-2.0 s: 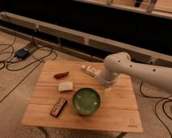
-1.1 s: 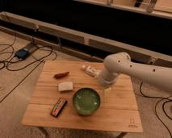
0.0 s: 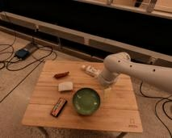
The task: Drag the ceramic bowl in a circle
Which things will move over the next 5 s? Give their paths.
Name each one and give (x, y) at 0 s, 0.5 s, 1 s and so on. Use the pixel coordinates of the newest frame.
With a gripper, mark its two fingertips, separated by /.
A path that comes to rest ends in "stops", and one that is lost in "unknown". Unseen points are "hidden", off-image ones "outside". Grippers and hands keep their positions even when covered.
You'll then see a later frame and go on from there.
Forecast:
green ceramic bowl: (86, 101) (86, 101) (86, 101) (86, 101) (86, 101) (87, 102) (85, 100) (91, 98) (85, 99) (80, 108) (92, 111)
robot's right gripper: (103, 99)/(93, 83) (104, 101)/(93, 85) (104, 108)/(92, 91) (101, 114)/(89, 98) (99, 117)/(88, 101) (97, 116)/(90, 106) (94, 112)/(93, 110) (100, 109)/(98, 106) (95, 109)/(93, 107) (91, 118)/(89, 115) (103, 124)/(101, 121)

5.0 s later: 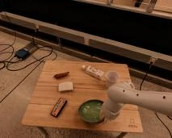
green ceramic bowl: (92, 111) (92, 105) (91, 98) (82, 104) (84, 113) (95, 112) (98, 105) (91, 97) (75, 104) (78, 115) (95, 116)
robot's right gripper: (103, 124)/(101, 121) (111, 117)/(109, 114) (102, 110)/(100, 107) (91, 115)/(88, 112) (93, 125)/(90, 123) (109, 126)/(106, 123) (109, 118)/(107, 115) (99, 110)/(97, 107) (87, 115)/(84, 112) (91, 127)/(88, 124) (108, 130)/(105, 127)

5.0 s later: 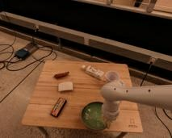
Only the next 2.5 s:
green ceramic bowl: (95, 116) (92, 111) (88, 106) (84, 101) (84, 101) (84, 100)
robot's right gripper: (108, 130)/(105, 127) (108, 120)/(106, 117) (100, 113)/(98, 111) (94, 114)/(92, 112) (96, 113)/(88, 104) (100, 115)/(86, 101)

